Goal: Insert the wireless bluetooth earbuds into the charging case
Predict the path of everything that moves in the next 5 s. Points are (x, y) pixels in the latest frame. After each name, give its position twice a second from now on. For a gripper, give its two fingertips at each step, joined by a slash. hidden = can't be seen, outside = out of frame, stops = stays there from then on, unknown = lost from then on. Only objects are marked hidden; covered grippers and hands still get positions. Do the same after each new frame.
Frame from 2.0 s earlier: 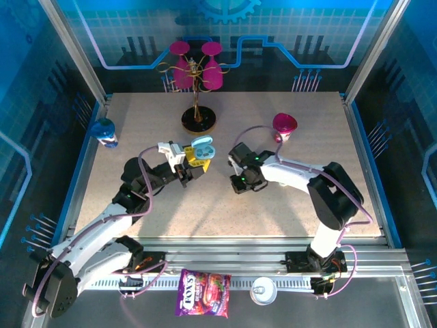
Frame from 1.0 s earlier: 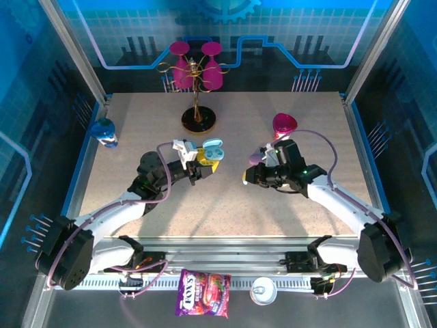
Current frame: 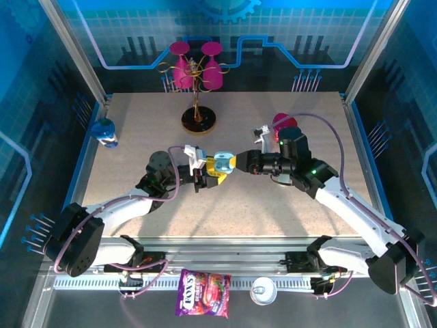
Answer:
light blue charging case: (224, 163) (224, 163) (225, 163) (225, 163) (226, 163) (226, 163) (226, 163) (222, 162) (215, 160) (209, 159) (207, 158)
light blue earbud: (229, 165) (229, 166) (229, 166) (229, 167) (230, 167) (230, 167) (230, 167) (226, 166) (220, 165) (214, 163) (212, 162)
robot's left gripper: (224, 166)/(226, 173) (225, 166)/(226, 174) (226, 167)/(227, 175) (226, 166)/(227, 174) (226, 166)/(228, 174) (226, 166)/(228, 174) (226, 166)/(228, 174) (226, 165)/(227, 173) (210, 155)/(213, 163) (207, 158)/(210, 167) (208, 160)/(211, 169)
robot's right gripper: (231, 162)/(233, 162) (231, 163)/(233, 163) (232, 163)/(235, 164) (230, 163)/(238, 164) (230, 163)/(240, 162) (236, 166)/(243, 166) (235, 166)/(242, 166) (235, 166)/(243, 165) (235, 169)/(244, 169) (206, 170)/(215, 169) (190, 168)/(198, 166)

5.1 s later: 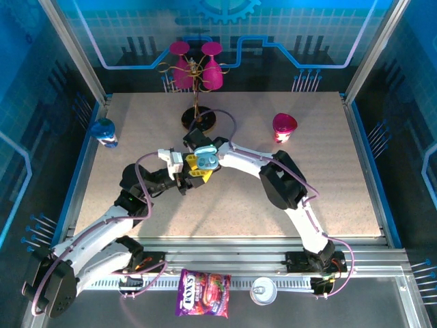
light blue charging case: (207, 159) (207, 159) (207, 159) (207, 159) (209, 158) (213, 156) (218, 154) (220, 152) stops
light blue earbud: (212, 163) (212, 163) (212, 163) (212, 163) (214, 162) (218, 160) (223, 158) hidden hidden hidden hidden
robot's left gripper: (208, 160)/(211, 169) (209, 160)/(211, 169) (209, 160)/(211, 169) (209, 160)/(211, 169) (209, 160)/(211, 169) (213, 161)/(216, 170) (218, 157)/(222, 165) (221, 154)/(225, 161) stops
robot's right gripper: (189, 169)/(196, 166) (187, 171)/(192, 169) (187, 174)/(192, 171) (187, 177)/(192, 174) (190, 178)/(193, 175) (219, 167)/(223, 166) (238, 150)/(242, 149) (221, 153)/(224, 152) (215, 153)/(218, 151) stops

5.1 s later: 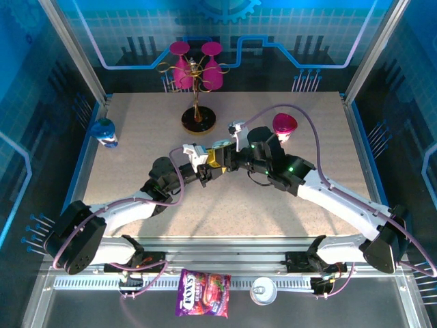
light blue charging case: (223, 150) (222, 151) (222, 150) (222, 149) (222, 149) (224, 157) (224, 160) (224, 159) (225, 158) (227, 156) (242, 165)
robot's left gripper: (223, 154)/(227, 161) (222, 154)/(227, 161) (222, 153)/(226, 160) (223, 153)/(227, 160) (223, 152)/(227, 159) (225, 158)/(228, 166) (225, 161)/(228, 170) (224, 156)/(227, 165) (226, 155)/(229, 163) (224, 151)/(232, 169) (217, 168)/(228, 192)
robot's right gripper: (215, 152)/(218, 150) (218, 152)/(222, 151) (220, 152)/(225, 150) (219, 152)/(222, 150) (221, 150)/(226, 148) (227, 146)/(243, 139) (227, 148)/(244, 142) (235, 152)/(246, 152) (227, 157)/(230, 161) (229, 157)/(230, 159) (244, 163)/(247, 165)

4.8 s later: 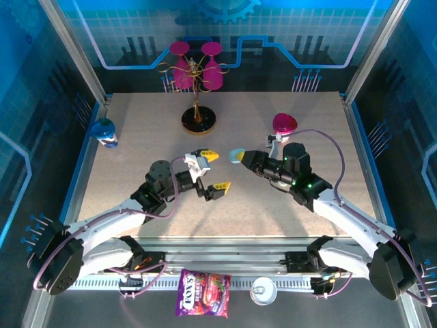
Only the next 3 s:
light blue charging case: (238, 156) (248, 178) (249, 180) (250, 182) stops
robot's left gripper: (219, 157)/(230, 182) (216, 175)/(226, 197) (210, 170)/(224, 191) (159, 151)/(183, 157) (145, 153)/(168, 155) stops
robot's right gripper: (240, 156)/(242, 158) (248, 178)/(252, 179) (249, 177)/(262, 183) (280, 155)/(304, 157) (287, 158)/(311, 157) (283, 155)/(306, 153) (283, 154)/(306, 152)

